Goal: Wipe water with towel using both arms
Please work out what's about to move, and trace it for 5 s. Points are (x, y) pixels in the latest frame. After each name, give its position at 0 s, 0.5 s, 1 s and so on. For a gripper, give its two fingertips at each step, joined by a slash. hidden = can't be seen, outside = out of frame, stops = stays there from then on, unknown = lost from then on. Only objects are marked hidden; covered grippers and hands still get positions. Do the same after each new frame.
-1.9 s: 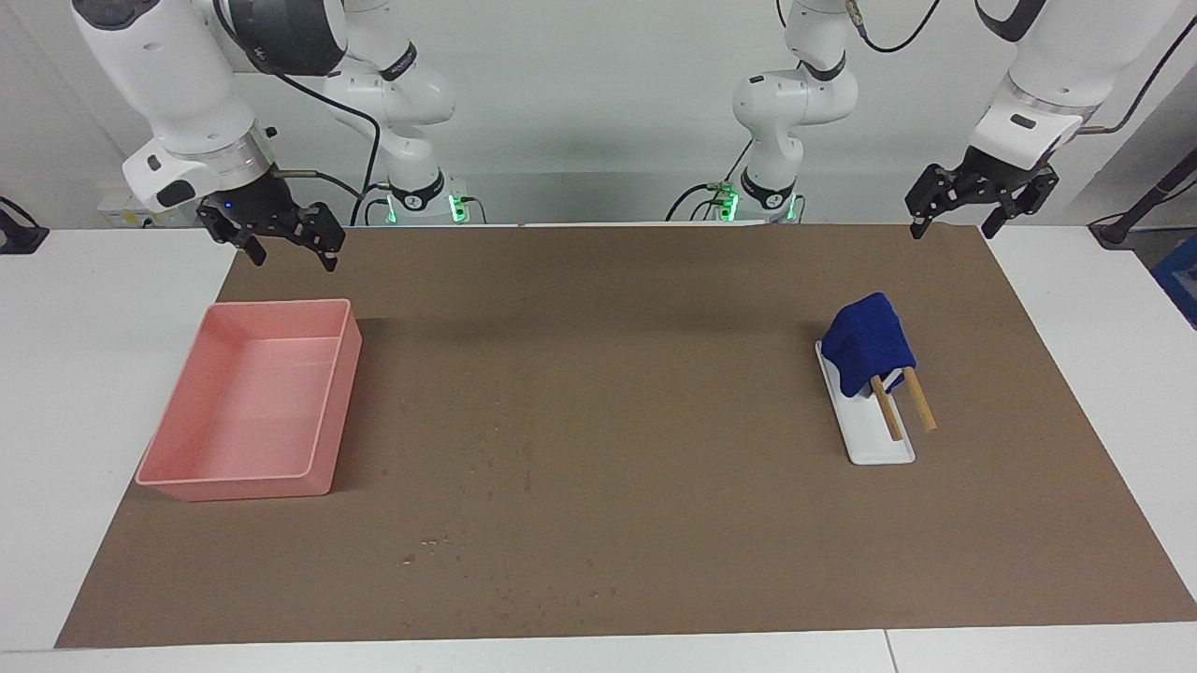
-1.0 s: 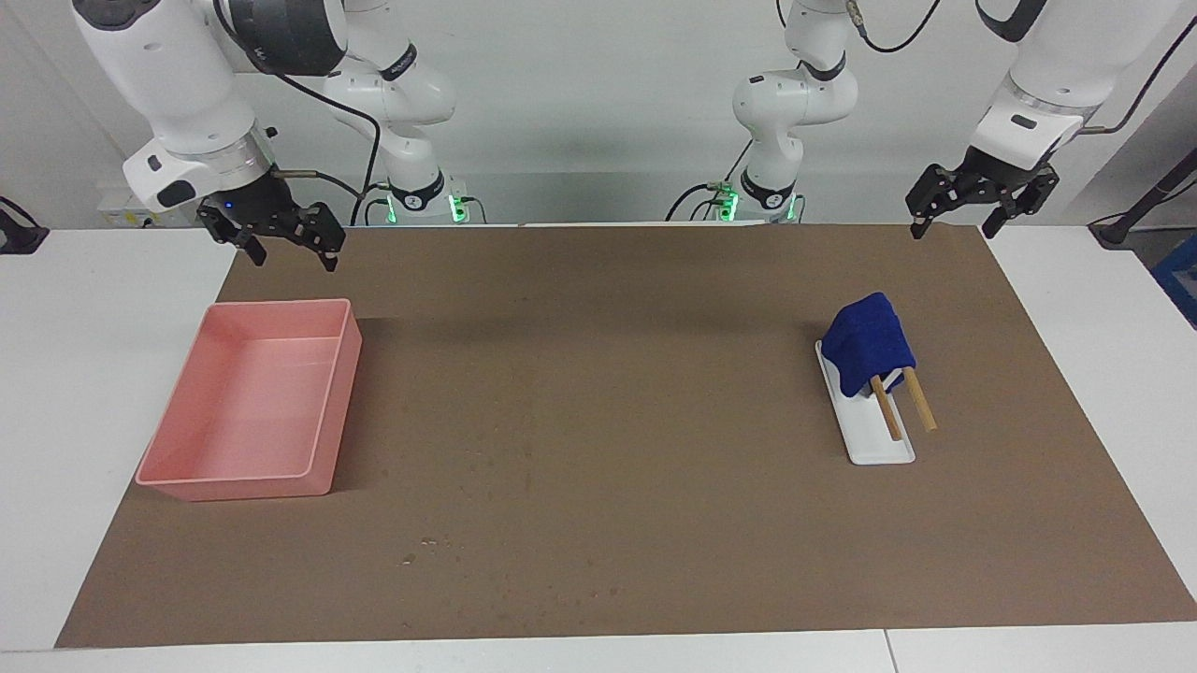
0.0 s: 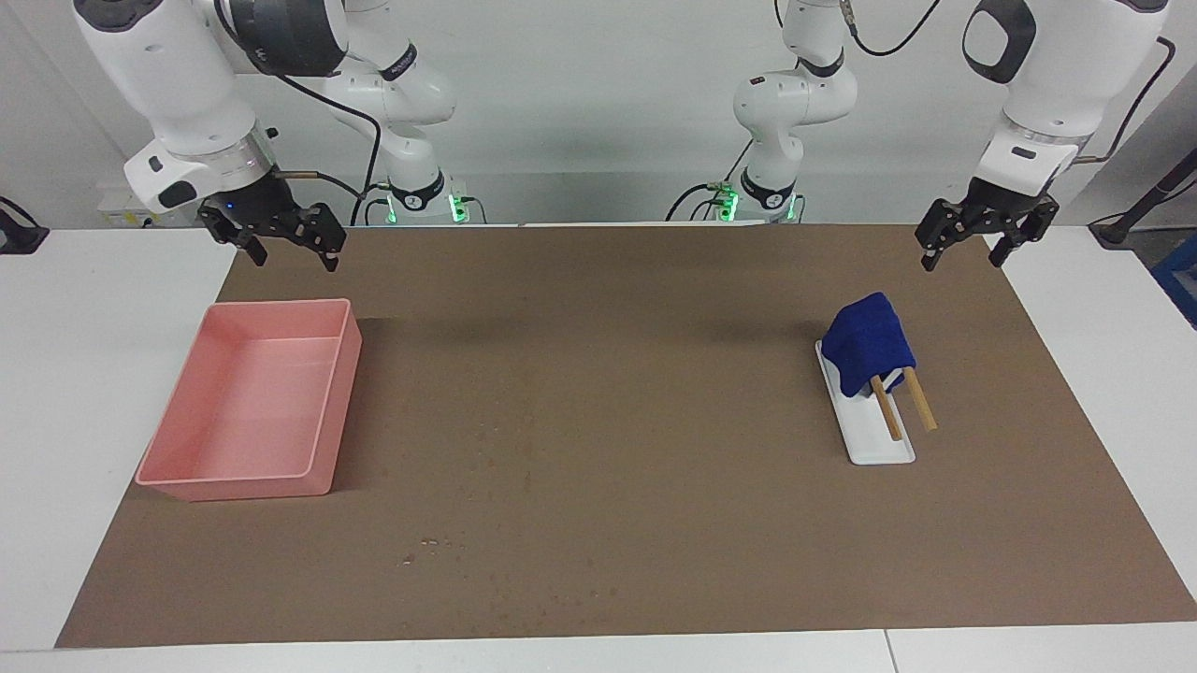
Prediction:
blue towel: (868, 342) (868, 342) (868, 342) (868, 342) (868, 342) (868, 336) (875, 319) (814, 297) (741, 271) (654, 242) (577, 219)
robot's left gripper: (937, 265)/(1001, 260) (925, 305)/(982, 299) (897, 319)/(943, 314) (883, 322)/(923, 319) (885, 324)/(906, 322) (896, 320)/(900, 320) (901, 299)/(905, 298) (845, 265)/(848, 264) (751, 235)/(752, 232) (690, 219)/(688, 216) (576, 174)/(574, 172)
robot's right gripper: (265, 261)/(331, 267) (265, 261)/(331, 267) (266, 261)/(332, 267) (267, 262)/(332, 267) (268, 262)/(333, 267) (268, 262)/(333, 267) (267, 260)/(333, 265) (321, 256)/(384, 263) (404, 233)/(448, 254) (483, 213)/(499, 253) (522, 210)/(526, 256)

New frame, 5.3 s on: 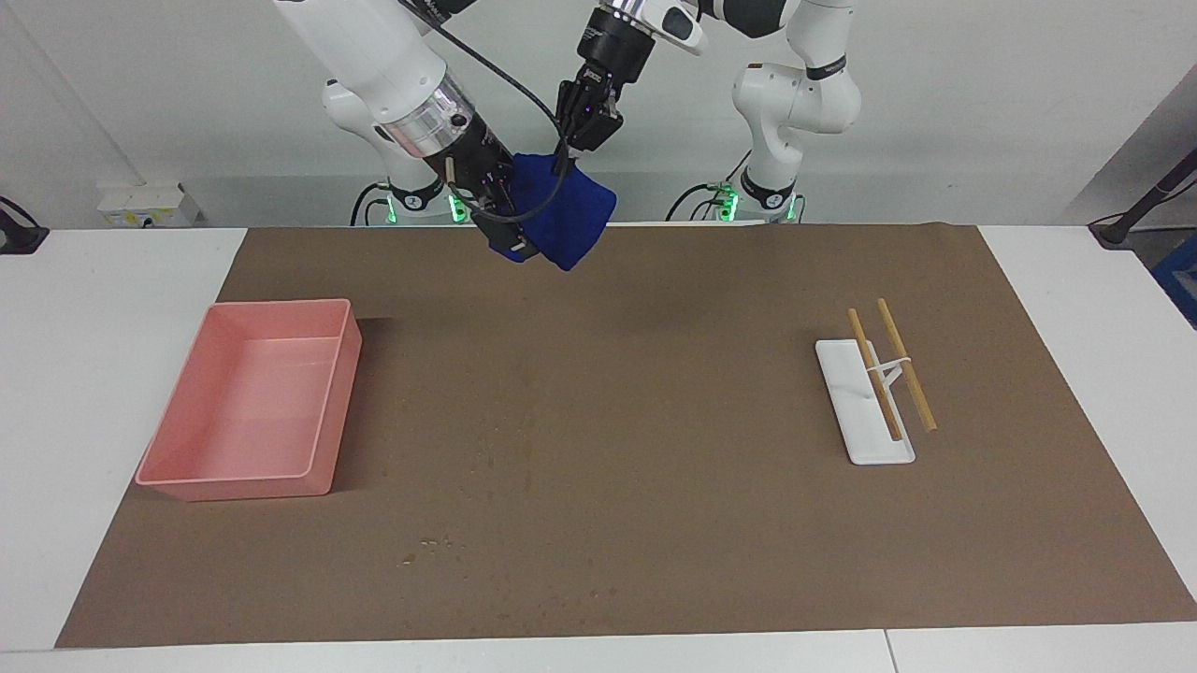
blue towel: (552, 211) (552, 215) (552, 215) (537, 263) (519, 326) (481, 455) (489, 510) (504, 495) (512, 457) (511, 405) (501, 350)
robot's left gripper: (561, 173)/(559, 171) (558, 170)/(556, 168) (560, 172)/(558, 170) (575, 184)/(560, 171) (673, 226)/(655, 195) (744, 229)/(765, 197) (805, 222)/(849, 199) (854, 219)/(906, 202) (851, 212)/(903, 195) (856, 208)/(912, 197) (872, 213)/(933, 209)
robot's right gripper: (528, 206)/(532, 253) (539, 197)/(547, 243) (559, 213)/(561, 225) (552, 229)/(554, 237) (529, 325)/(531, 330) (490, 457)/(493, 463) (497, 513)/(501, 518) (511, 493)/(514, 498) (518, 449)/(522, 454) (514, 400)/(518, 405) (505, 335)/(510, 341)

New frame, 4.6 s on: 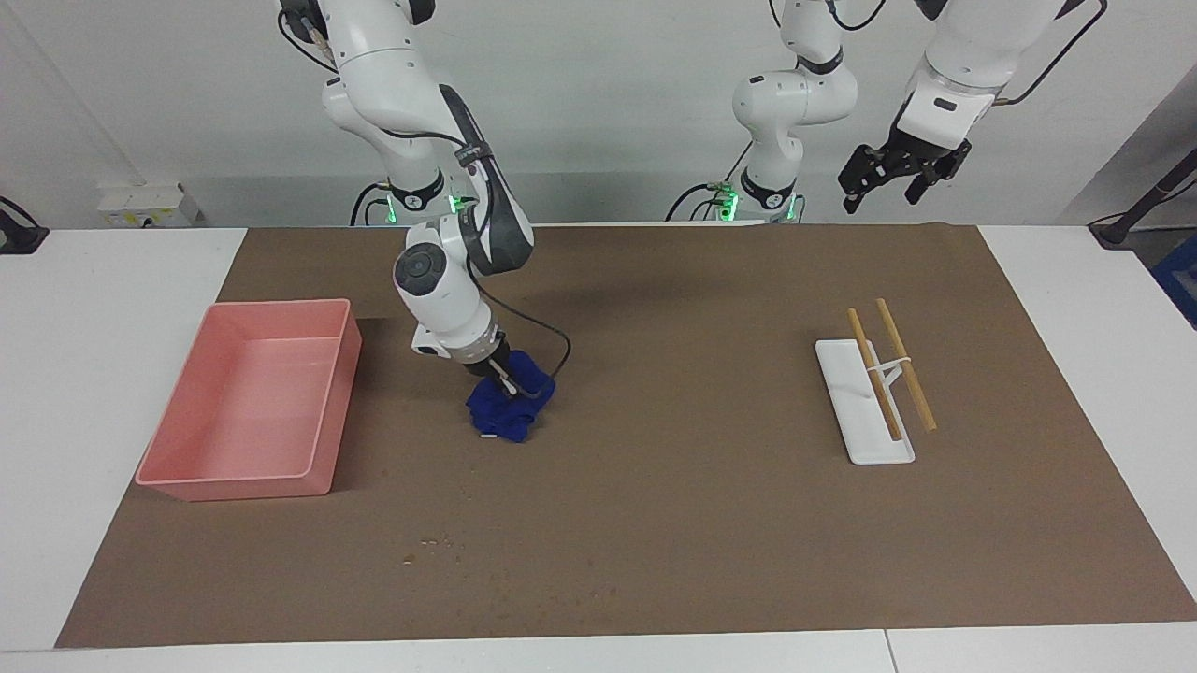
blue towel: (511, 396) (499, 341) (471, 326) (375, 335) (285, 356) (269, 377) (282, 376) stops
robot's left gripper: (857, 208)/(914, 198) (872, 217)/(934, 214) (853, 235)/(918, 235) (847, 238)/(913, 239) (861, 252)/(925, 252) stops
robot's right gripper: (513, 389)/(517, 395) (502, 328)/(508, 333) (473, 314)/(479, 319) (388, 312)/(395, 317) (262, 359)/(268, 364) (278, 374)/(284, 379) (278, 363)/(300, 371) (242, 325)/(301, 335) (278, 272)/(343, 274) (294, 235)/(364, 239) (284, 238)/(354, 243)

